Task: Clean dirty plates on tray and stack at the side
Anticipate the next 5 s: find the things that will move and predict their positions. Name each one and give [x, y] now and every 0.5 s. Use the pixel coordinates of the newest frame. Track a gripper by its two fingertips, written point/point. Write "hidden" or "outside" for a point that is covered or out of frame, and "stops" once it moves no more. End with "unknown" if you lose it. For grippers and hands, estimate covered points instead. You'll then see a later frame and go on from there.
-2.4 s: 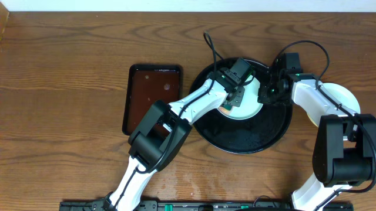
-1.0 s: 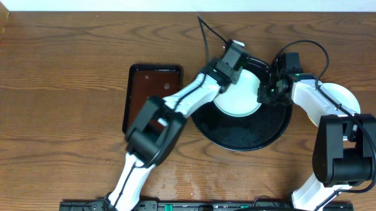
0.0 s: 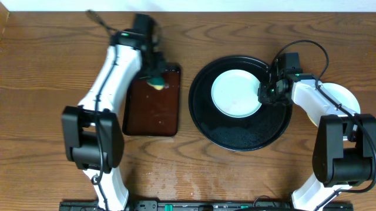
pale green plate: [237, 93] [237, 93] [241, 88] [244, 81] [241, 84] [234, 95] [228, 105] stops
green and yellow sponge: [156, 79] [151, 81] [147, 82] [147, 83] [151, 81] [176, 77] [199, 75] [207, 79] [209, 92] [218, 97] [215, 100]
robot's left gripper: [155, 74]/[157, 73] [146, 77]/[148, 76] [146, 80]/[148, 79] [146, 80]/[148, 79] [146, 80]/[148, 79] [183, 70]/[185, 70] [196, 73]/[197, 73] [205, 78]/[207, 78] [206, 91]/[208, 92] [215, 97]/[217, 97] [213, 98]/[215, 99]
robot's right gripper: [260, 97]/[264, 98] [262, 96]/[262, 96] [265, 89]/[265, 89] [274, 72]/[274, 72] [268, 73]/[268, 73] [258, 88]/[258, 88] [255, 102]/[255, 102] [252, 107]/[252, 107] stops

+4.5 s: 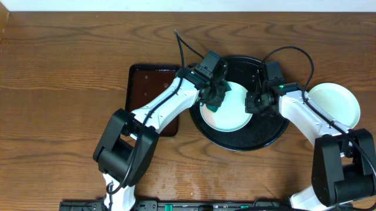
pale green plate: [226, 107] [226, 107] [226, 107] [226, 107] [226, 106] [226, 106] [226, 105] [226, 104] [226, 104] [226, 105] [229, 94]
green and yellow sponge: [218, 97] [215, 100] [216, 98] [218, 92] [216, 95] [215, 98] [216, 94] [221, 80] [186, 76] [154, 81] [154, 86]
robot's left gripper: [215, 97]/[217, 97] [213, 98]/[215, 99] [214, 98]/[216, 98] [217, 89]/[218, 90] [218, 82]/[220, 83] [209, 99]/[211, 100] [213, 96]/[215, 96] [219, 81]/[220, 82] [189, 71]/[191, 71] [147, 79]/[149, 79] [150, 84]/[152, 84]
robot's right gripper: [252, 106]/[252, 106] [252, 106]/[252, 106] [252, 106]/[252, 106] [252, 107]/[252, 107] [252, 107]/[252, 107] [251, 107]/[251, 107] [251, 107]/[251, 107] [252, 107]/[252, 107] [250, 106]/[253, 107] [250, 105]/[250, 105] [254, 89]/[254, 89]

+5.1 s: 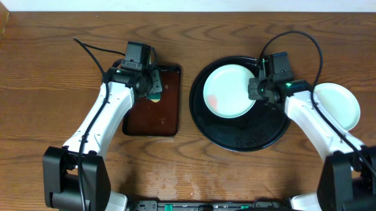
pale green plate: [230, 91] [234, 82] [211, 57] [171, 68] [154, 60] [161, 60] [172, 62] [241, 57] [316, 78] [328, 98] [331, 102]
green and yellow sponge: [154, 87] [154, 90] [120, 72] [118, 87] [116, 94] [116, 94] [116, 94] [118, 93] [126, 87] stops
robot's left gripper: [151, 85]/[152, 84] [150, 88]/[152, 88] [120, 76]/[122, 75] [109, 91]/[111, 90] [105, 91]/[107, 90] [106, 92]/[108, 91] [106, 91]/[108, 90] [108, 92]/[110, 91] [121, 88]/[123, 87] [124, 88]/[126, 87] [124, 89]/[126, 88]
robot's right gripper: [256, 85]/[256, 85] [261, 74]/[261, 74] [237, 52]/[237, 52] [184, 65]/[184, 65] [170, 50]/[170, 50] [173, 50]/[173, 50] [189, 55]/[189, 55] [268, 50]/[268, 50] [346, 91]/[346, 91] [354, 114]/[354, 114] [347, 110]/[357, 120]

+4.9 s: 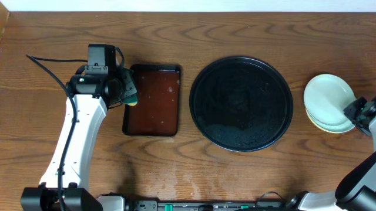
pale green plate: [330, 100] [334, 107] stops
green and yellow sponge: [129, 87] [129, 88] [125, 91] [123, 94] stops
rectangular tub of brown water: [152, 100] [152, 100] [152, 100] [152, 100] [152, 100] [156, 101] [159, 103] [161, 105] stops
robot's left gripper: [124, 89]/[126, 88] [124, 89]/[126, 88] [118, 91]/[120, 91] [117, 94]/[119, 93] stops
robot's right gripper: [354, 112]/[361, 120] [311, 68]/[322, 74] [185, 88]/[195, 85] [175, 96]/[181, 95] [178, 98]/[183, 97] [180, 98]/[180, 97] [184, 97]/[184, 97] [187, 99]/[187, 99] [185, 102]/[185, 102] [176, 96]/[190, 92] [176, 54]/[191, 48]

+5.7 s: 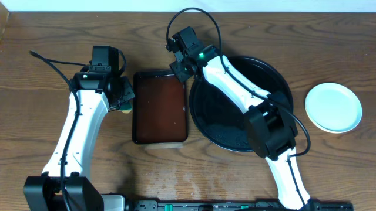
green and yellow sponge: [125, 97] [132, 97] [148, 107] [151, 109] [151, 109] [152, 108] stops
robot's left gripper: [118, 97]/[120, 96] [129, 96]/[130, 95] [141, 100]/[154, 97] [140, 100]/[152, 97] [139, 101]/[152, 97] [139, 101]/[152, 98] [139, 102]/[152, 98] [135, 110]/[142, 108] [130, 102]/[141, 100] [130, 102]/[139, 100] [133, 100]/[137, 100]
robot's right gripper: [176, 72]/[185, 66] [179, 75]/[185, 70] [179, 76]/[186, 72] [179, 74]/[184, 71] [184, 74]/[184, 74] [186, 74]/[186, 74] [189, 75]/[193, 73] [186, 79]/[199, 72] [221, 67]/[236, 63] [269, 64]/[283, 64] [290, 65]/[304, 68]

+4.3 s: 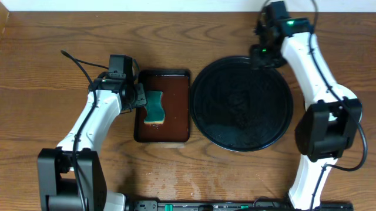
robot's left gripper: [130, 100]/[140, 99] [132, 103]/[138, 102] [133, 100]/[137, 100] [135, 99]/[136, 98] [136, 99]/[137, 99] [136, 97]/[137, 97] [136, 96]/[137, 96] [136, 95]/[137, 95] [129, 100]/[139, 100] [126, 118]/[139, 115] [115, 106]/[131, 101]
robot's right gripper: [253, 65]/[266, 64] [286, 64]/[300, 67] [290, 65]/[304, 68] [290, 65]/[303, 68] [290, 65]/[303, 68] [290, 65]/[304, 68] [290, 65]/[304, 68] [290, 65]/[304, 68] [292, 65]/[309, 70] [302, 69]/[328, 75] [269, 80]/[269, 80]

